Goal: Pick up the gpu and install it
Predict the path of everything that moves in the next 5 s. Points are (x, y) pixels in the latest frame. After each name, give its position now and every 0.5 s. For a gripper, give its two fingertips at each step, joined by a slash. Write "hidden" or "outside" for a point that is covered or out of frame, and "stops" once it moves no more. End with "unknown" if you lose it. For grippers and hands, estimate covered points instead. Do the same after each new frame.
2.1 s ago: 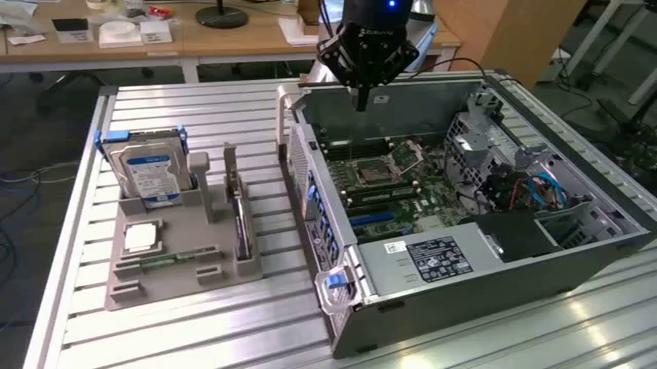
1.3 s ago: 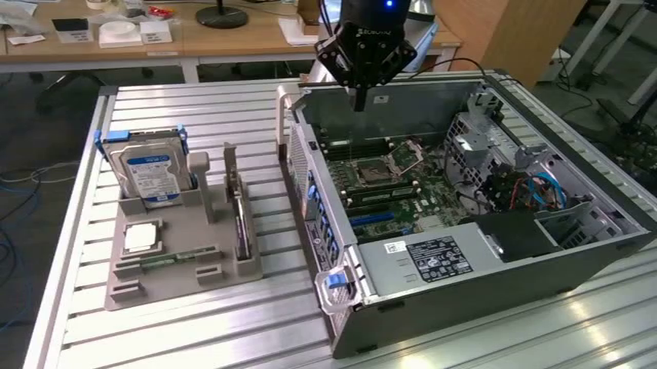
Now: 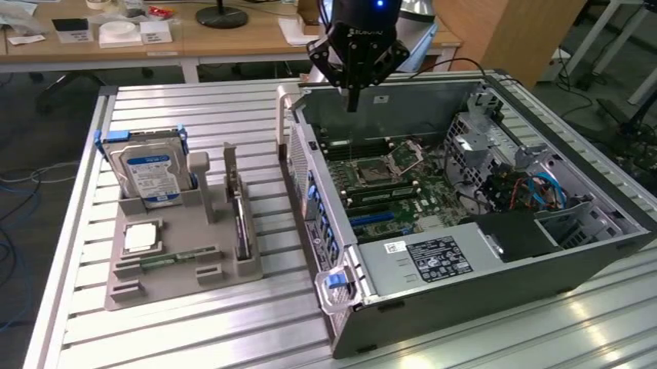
gripper: (349, 109)/(349, 109) (346, 109)/(346, 110) (343, 110)/(343, 110) (341, 110)/(340, 110) (338, 110)/(338, 110) (336, 110)/(336, 110) (334, 110)/(334, 110) (330, 111)/(329, 111) (327, 111)/(327, 111) stops

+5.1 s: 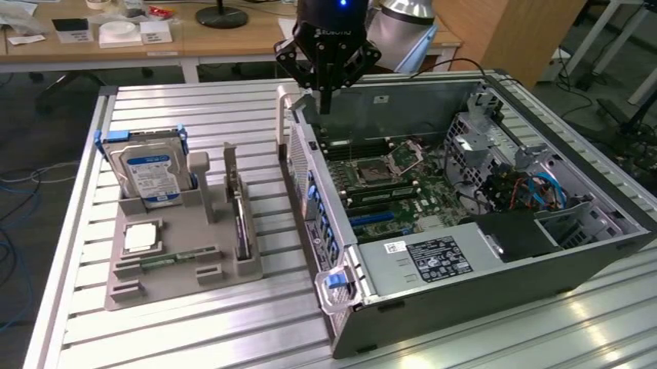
gripper: (322, 111)/(322, 111) (320, 112)/(320, 112) (319, 112)/(318, 112) (317, 112)/(317, 112) (315, 112)/(315, 112) (314, 112)/(313, 112) (312, 112)/(312, 112) (311, 112)/(310, 112) stops

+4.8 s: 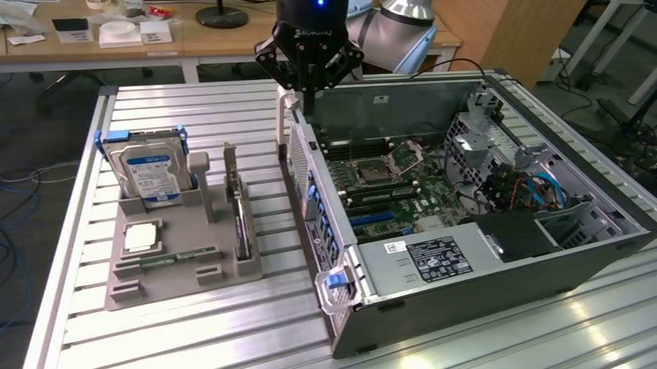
gripper: (306, 113)/(306, 113) (305, 113)/(304, 113) (303, 113)/(303, 113) (301, 113)/(301, 113) (299, 113)/(299, 113) (298, 114)/(298, 114) (297, 114)/(296, 114) (295, 114)/(294, 114) stops

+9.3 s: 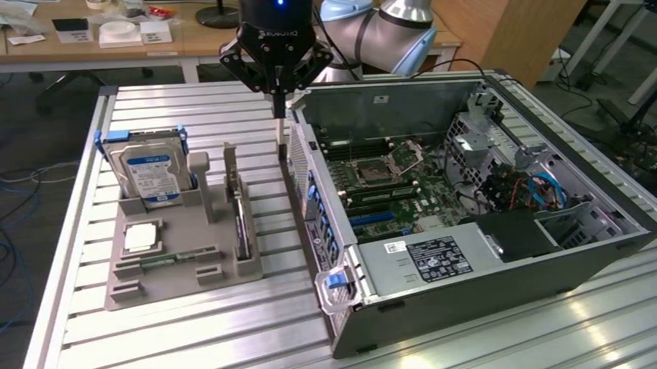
gripper: (279, 115)/(278, 115) (278, 116)/(277, 116) (276, 116)/(276, 116) (274, 116)/(274, 116) (273, 116)/(272, 116) (271, 116)/(271, 116) (269, 117)/(269, 117) (267, 117)/(267, 117) stops

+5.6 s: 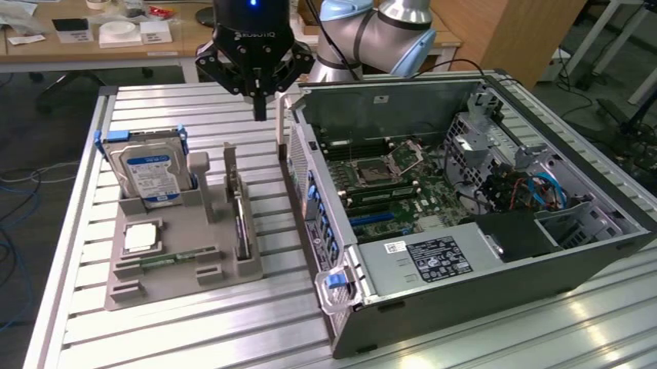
gripper: (260, 118)/(260, 118) (258, 118)/(258, 118) (256, 119)/(256, 119) (254, 119)/(254, 119) (252, 120)/(251, 120) (250, 120)/(249, 120) stops

